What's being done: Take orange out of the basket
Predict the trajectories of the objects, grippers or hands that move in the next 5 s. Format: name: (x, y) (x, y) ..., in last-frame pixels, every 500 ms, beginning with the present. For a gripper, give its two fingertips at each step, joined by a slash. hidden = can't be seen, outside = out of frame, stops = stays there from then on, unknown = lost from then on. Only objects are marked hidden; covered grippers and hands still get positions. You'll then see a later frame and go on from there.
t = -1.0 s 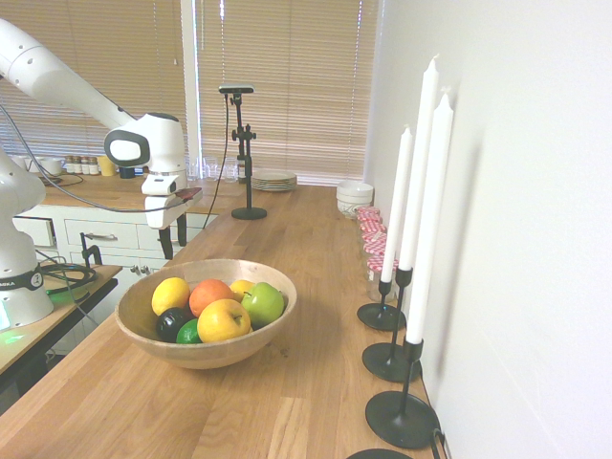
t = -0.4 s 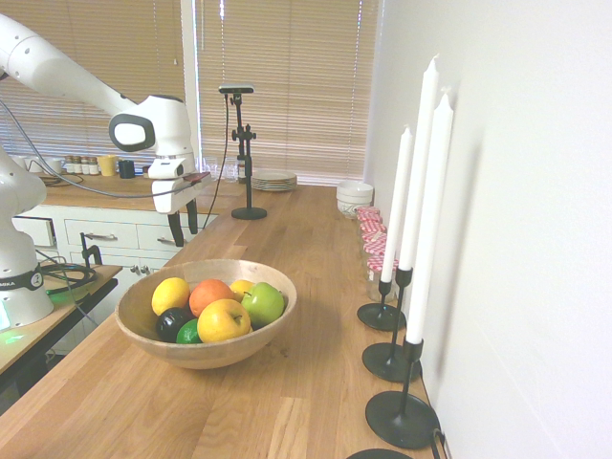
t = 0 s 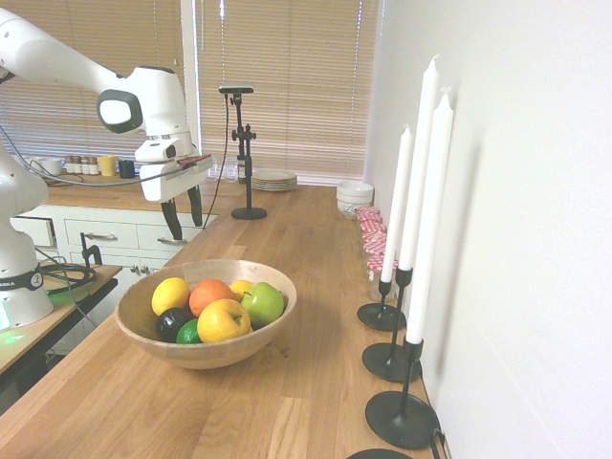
orange: (211, 300) (211, 300) (211, 300) (213, 300) (214, 300) (218, 297) (234, 268) (259, 201) (264, 203) (257, 230) (253, 245)
yellow apple: (224, 323) (224, 323) (224, 323) (234, 318) (244, 312) (252, 307) (252, 307) (241, 316) stops
robot gripper: (178, 239)/(199, 227) (169, 266)/(197, 248) (183, 286)/(212, 266) (186, 298)/(214, 276) (190, 309)/(216, 286) (196, 316)/(219, 292) (213, 286)/(233, 264) (244, 216)/(254, 200) (252, 216)/(256, 202) (248, 244)/(251, 229) (243, 259)/(248, 243)

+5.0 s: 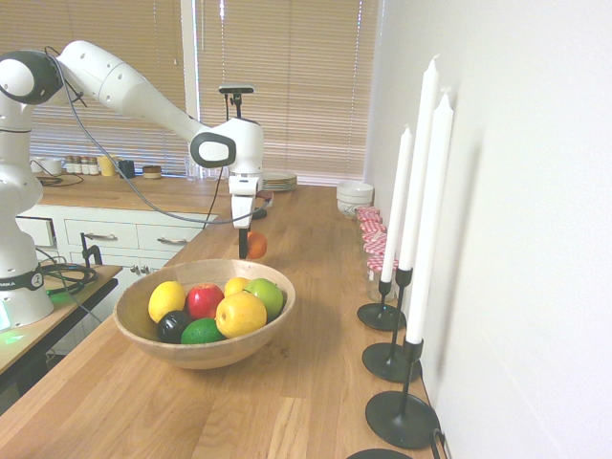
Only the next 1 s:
orange: (253, 245) (251, 259) (251, 259)
robot gripper: (243, 259)/(248, 243) (239, 273)/(245, 256) (239, 274)/(245, 255)

